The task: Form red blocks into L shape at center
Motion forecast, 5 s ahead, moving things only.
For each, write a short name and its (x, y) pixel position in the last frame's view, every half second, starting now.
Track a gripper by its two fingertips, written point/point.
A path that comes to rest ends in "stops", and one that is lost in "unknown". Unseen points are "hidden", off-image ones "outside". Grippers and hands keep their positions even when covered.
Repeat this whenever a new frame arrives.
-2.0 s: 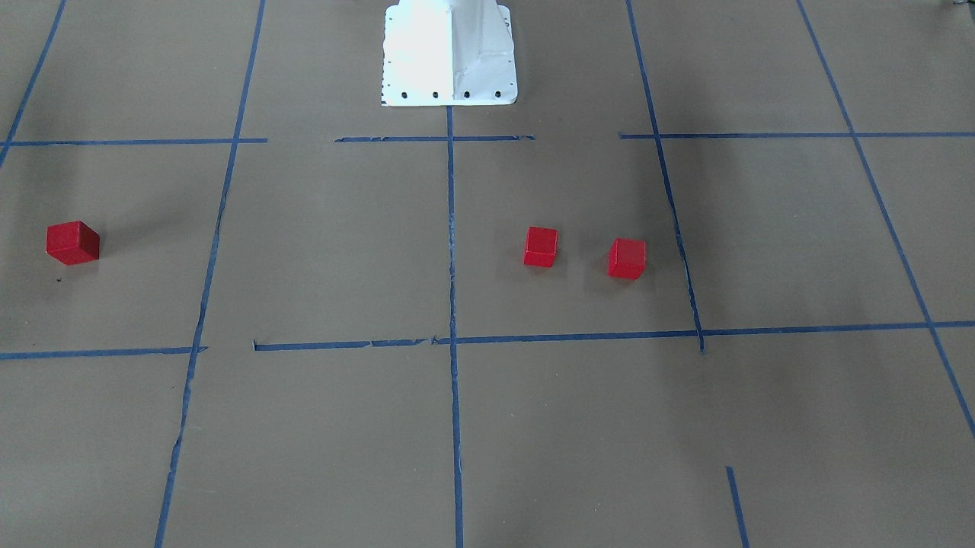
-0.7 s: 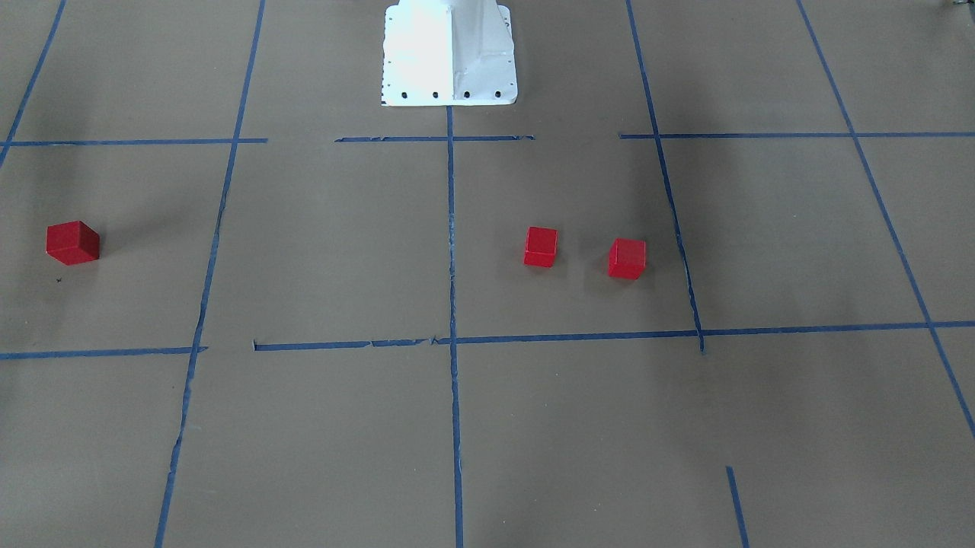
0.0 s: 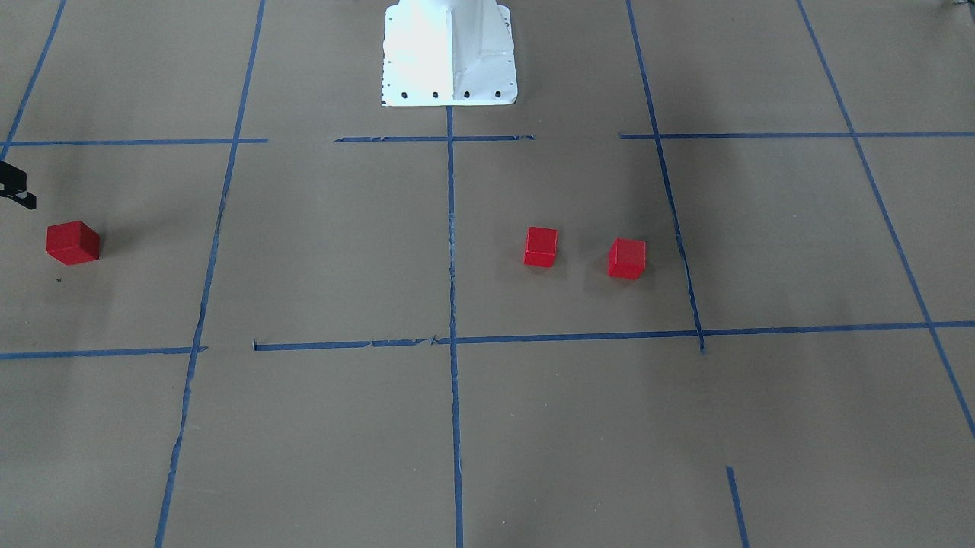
red cube: (73, 242) (73, 242) (76, 242) (81, 243) (123, 239) (250, 224) (378, 209) (411, 209) (441, 210) (453, 210) (454, 210)
robot's right gripper: (40, 208)/outside (71, 220)/(11, 236) (84, 229)/(26, 245) (95, 235)/(38, 250) (113, 243)/(80, 254) (269, 212)/(239, 221) (426, 213)/(397, 218) (465, 212)/(434, 214) (466, 218)/(436, 218) (468, 215)/(438, 216) (475, 217)/(434, 217)

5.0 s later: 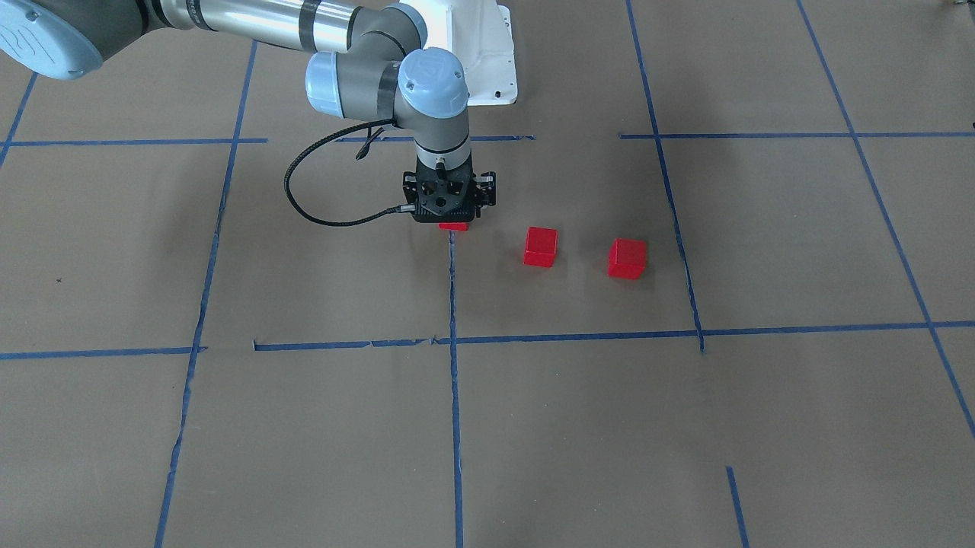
red cube: (541, 247) (541, 247) (541, 247) (541, 247) (541, 247) (541, 247) (541, 247) (532, 248) (517, 250) (488, 246) (463, 238)
robot's left gripper: outside outside/(960, 129) (893, 171)/(838, 150) (693, 182)/(639, 162) (592, 205)/(542, 194) (573, 229)/(524, 223) (570, 243)/(521, 237) (558, 252)/(525, 248) (533, 253)/(503, 249) (503, 249)/(473, 247) (478, 241)/(448, 240)
robot's right gripper: (477, 217)/(433, 217) (477, 208)/(425, 208) (422, 190)/(367, 190) (359, 171)/(304, 171) (331, 171)/(276, 169) (326, 173)/(271, 170) (322, 176)/(267, 172) (321, 177)/(266, 172) (285, 188)/(228, 184) (254, 194)/(196, 188) (244, 196)/(186, 190)

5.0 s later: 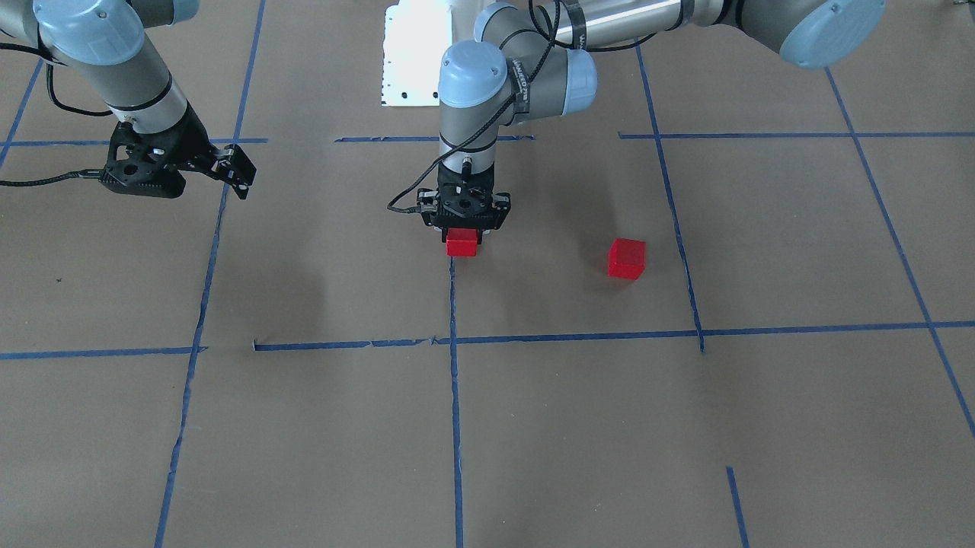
robot's left gripper: (478, 241)/(448, 239) (473, 235)/(443, 234) (472, 235)/(442, 234) (471, 233)/(441, 232) (472, 234)/(443, 233) (479, 229)/(430, 227) (519, 236)/(466, 231) (623, 260)/(570, 250) (653, 257)/(604, 246) stops
robot's right gripper: (243, 196)/(185, 190) (239, 197)/(181, 191) (239, 197)/(180, 191) (238, 197)/(180, 191) (238, 197)/(179, 191) (237, 197)/(178, 191) (214, 196)/(154, 191) (177, 197)/(116, 193) stops

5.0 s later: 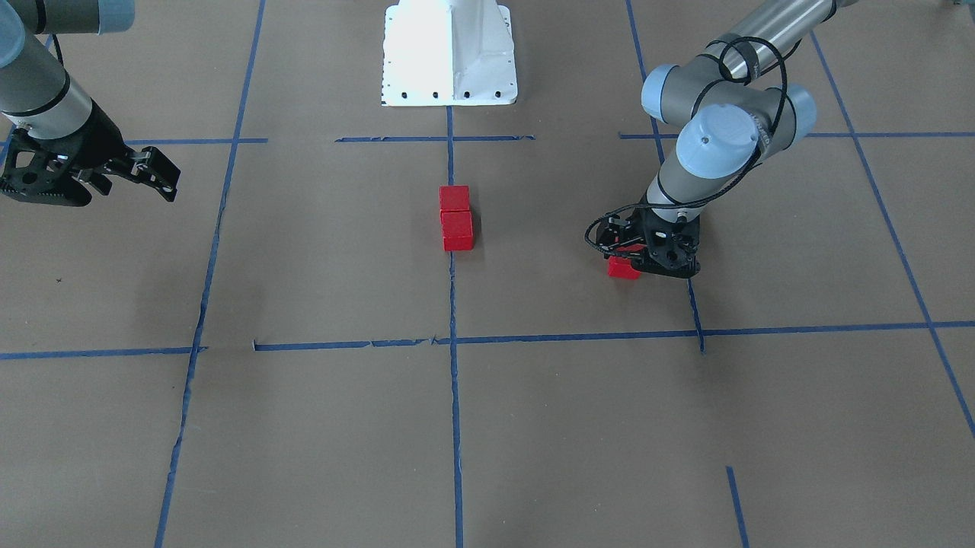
red cube: (626, 259) (623, 259) (590, 234) (556, 210) (532, 202) (512, 211) (491, 223) (490, 226) stops
robot's left gripper: (653, 260)/(607, 253) (631, 259)/(601, 257) (595, 221)/(564, 229) (566, 193)/(542, 209) (539, 188)/(533, 213) (510, 198)/(510, 223) (492, 211)/(494, 236) (491, 214)/(493, 239) (490, 215)/(492, 241) (488, 215)/(490, 242) (485, 205)/(489, 247)
robot's right gripper: (171, 197)/(110, 191) (171, 196)/(110, 191) (169, 192)/(108, 186) (161, 181)/(100, 176) stops

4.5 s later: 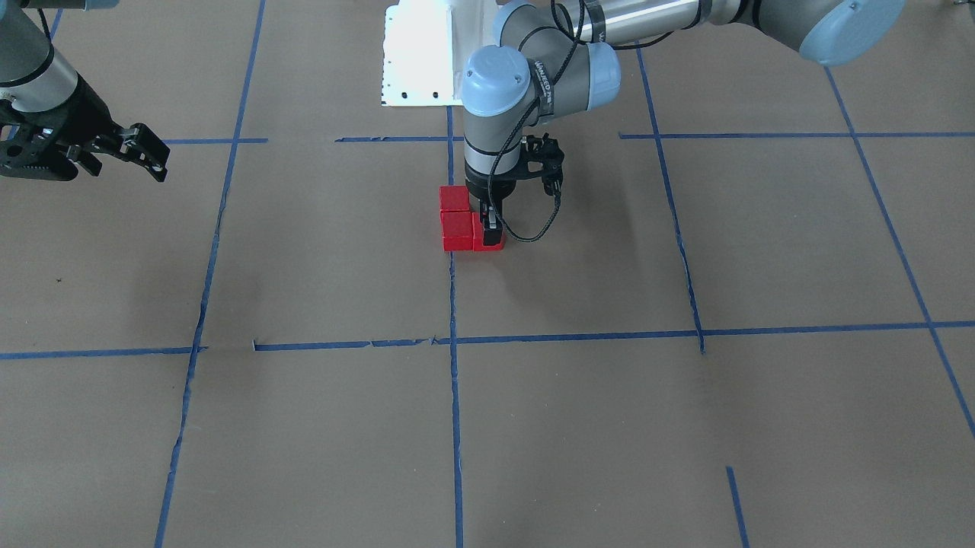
robot's left gripper: (488, 215)/(490, 242) (485, 204)/(489, 247) (489, 188)/(485, 230) (561, 159)/(532, 191) (675, 158)/(630, 179) (789, 164)/(734, 173) (941, 169)/(877, 170) outside outside stops
robot's right gripper: (161, 177)/(100, 172) (161, 178)/(100, 172) (157, 178)/(95, 173) (76, 198)/(12, 194) outside outside outside outside outside stops

